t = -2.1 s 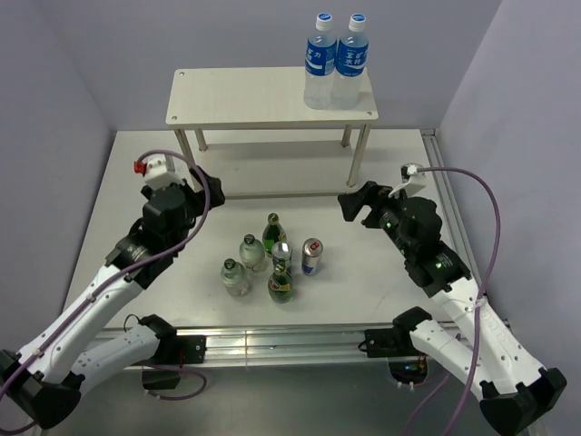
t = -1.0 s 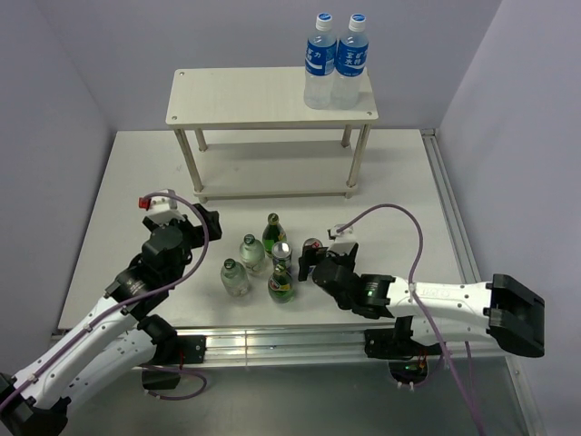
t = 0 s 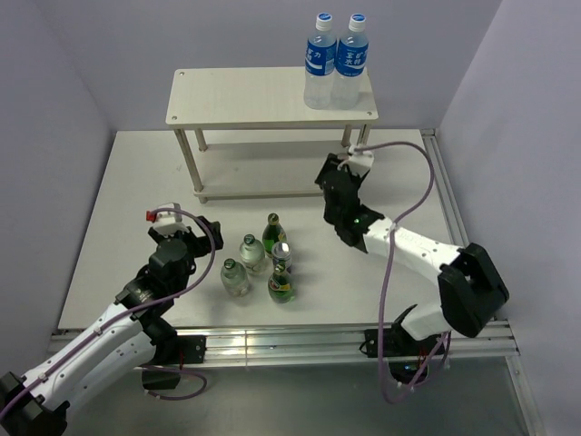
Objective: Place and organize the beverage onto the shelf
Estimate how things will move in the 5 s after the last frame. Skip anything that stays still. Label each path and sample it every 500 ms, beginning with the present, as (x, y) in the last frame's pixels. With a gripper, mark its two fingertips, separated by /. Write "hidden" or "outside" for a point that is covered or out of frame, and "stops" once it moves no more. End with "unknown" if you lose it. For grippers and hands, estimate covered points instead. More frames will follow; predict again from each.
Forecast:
silver and blue can with red tab: (340, 175) (331, 160) (324, 161) stops
green glass bottle: (281, 282) (281, 282) (281, 282) (281, 282) (281, 282) (281, 282) (281, 282) (281, 282) (279, 283) (277, 279) (276, 269)
robot's left gripper: (187, 229)/(217, 223) (187, 229)/(216, 222) (186, 229)/(216, 223) (186, 229)/(216, 223) (186, 229)/(216, 223) (208, 219)/(236, 221) (255, 237)/(278, 254) (262, 259)/(292, 272) (266, 260)/(292, 268) (275, 258)/(285, 261) (272, 248)/(283, 251)
robot's right gripper: (327, 164)/(346, 170) (322, 154)/(340, 159) (317, 153)/(336, 157) (311, 159)/(340, 166) (312, 198)/(344, 205) (309, 263)/(342, 263) (329, 260)/(362, 264) (340, 258)/(372, 264) stops

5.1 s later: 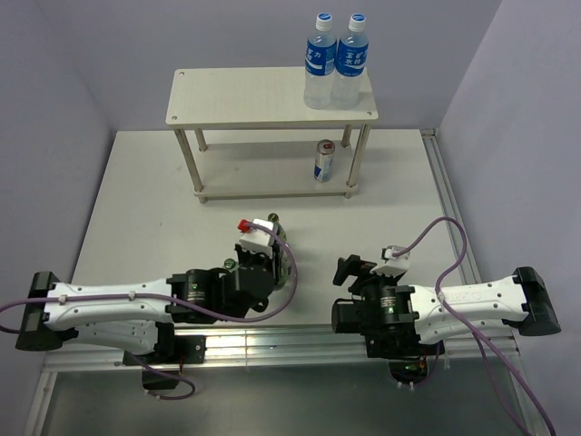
green glass bottle: (276, 268) (250, 198) (216, 107) (207, 76) (206, 73) stops
robot's left gripper: (271, 245)/(282, 249) (239, 163)/(252, 165) (210, 61)/(223, 61) (195, 41)/(207, 40) (196, 32)/(208, 32) (186, 43)/(224, 43) (157, 48)/(201, 47) (212, 186)/(243, 192) (250, 205)/(278, 213) (261, 208)/(288, 215) (268, 215)/(283, 218)

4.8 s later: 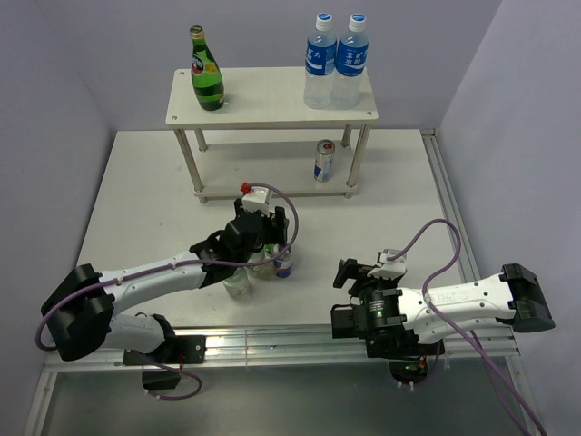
green glass bottle: (274, 236) (273, 230) (268, 202) (256, 139) (237, 99) (239, 85) (241, 73) stops
robot's left gripper: (263, 215)/(288, 221) (270, 213)/(279, 215) (273, 182)/(283, 184) (251, 101)/(263, 103) (239, 59)/(252, 60) (256, 53)/(268, 55) (234, 30)/(247, 31) (236, 31)/(248, 32) (228, 30)/(258, 33) (221, 29)/(263, 33) (205, 101)/(247, 106)
robot's right gripper: (342, 260)/(375, 265) (342, 260)/(374, 265) (343, 259)/(375, 265) (343, 259)/(375, 265) (342, 259)/(374, 265) (341, 260)/(373, 265) (340, 260)/(372, 265) (340, 260)/(372, 265) (340, 260)/(372, 265) (340, 261)/(373, 266) (318, 262)/(352, 263)

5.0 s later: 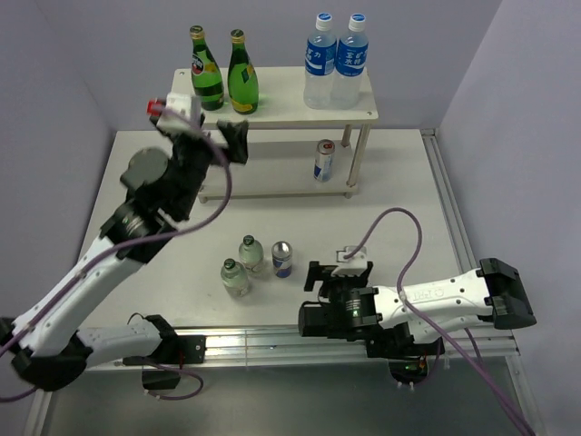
blue and silver can: (282, 260) (282, 260) (284, 253) (290, 236) (297, 199) (305, 164) stops
robot's left gripper: (204, 114)/(245, 119) (202, 185)/(238, 189) (202, 190)/(238, 194) (201, 193)/(238, 197) (204, 198)/(242, 202) (205, 198)/(242, 203) (208, 202)/(244, 206) (206, 207)/(242, 209) (201, 219)/(237, 220) (224, 272)/(258, 278) (222, 293)/(256, 299)
robot's right gripper: (312, 262)/(347, 262) (263, 270)/(295, 262) (263, 252)/(293, 248) (279, 238)/(297, 237) (296, 168)/(315, 171) (297, 159)/(314, 161) (294, 156)/(319, 160) (296, 167)/(323, 170) (295, 193)/(325, 196) (256, 273)/(284, 260) (245, 278)/(272, 265)

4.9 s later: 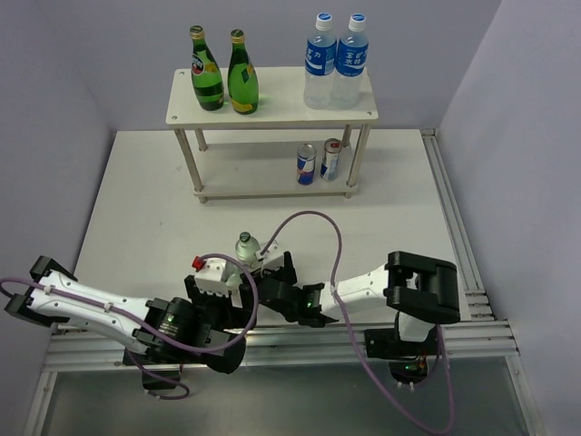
clear glass bottle with green cap: (249, 252) (249, 248) (251, 242) (257, 238) (277, 239) (291, 239) (288, 222) (272, 193) (256, 164) stops
clear glass bottle with green cap: (231, 277) (228, 276) (223, 275) (223, 275) (223, 275) (223, 275) (219, 270) (219, 266) (220, 262) (223, 258) (226, 253)
robot's left gripper: (222, 292)/(257, 298) (223, 299)/(257, 302) (221, 303)/(253, 304) (226, 302)/(259, 302) (220, 297)/(253, 294) (205, 287)/(238, 280) (207, 275)/(236, 264) (211, 268)/(240, 256) (211, 265)/(240, 253) stops
robot's right gripper: (246, 280)/(273, 266) (240, 259)/(268, 248) (235, 245)/(260, 237) (241, 238)/(263, 232) (276, 242)/(299, 239) (280, 244)/(303, 241) (269, 220)/(291, 217) (241, 172)/(263, 169) (241, 166)/(263, 163) (239, 167)/(265, 163) (246, 176)/(273, 172)

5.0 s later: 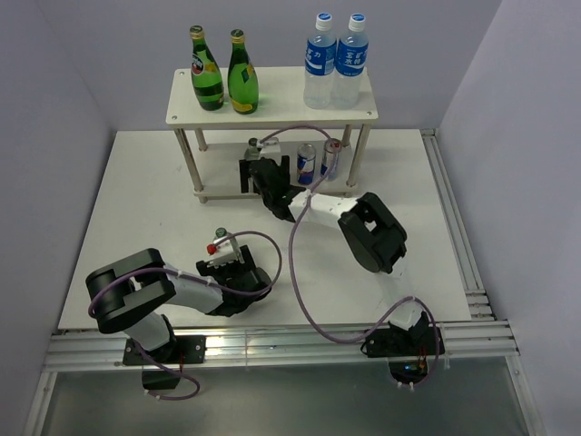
clear glass bottle with green cap: (226, 253) (226, 253) (226, 250) (226, 241) (228, 229) (230, 216) (225, 176) (226, 167) stops
robot's left gripper: (213, 263)/(241, 253) (213, 261)/(242, 250) (212, 255)/(241, 246) (215, 241)/(235, 233) (215, 240)/(236, 233) (219, 222)/(241, 217) (214, 180)/(236, 174) (218, 172)/(239, 168) (214, 168)/(240, 162) (206, 171)/(234, 161) (206, 180)/(237, 171)
robot's right gripper: (247, 177)/(275, 174) (247, 194)/(277, 189) (270, 256)/(300, 248) (280, 275)/(310, 265) (306, 262)/(337, 256) (316, 260)/(347, 255) (319, 262)/(349, 257) stops

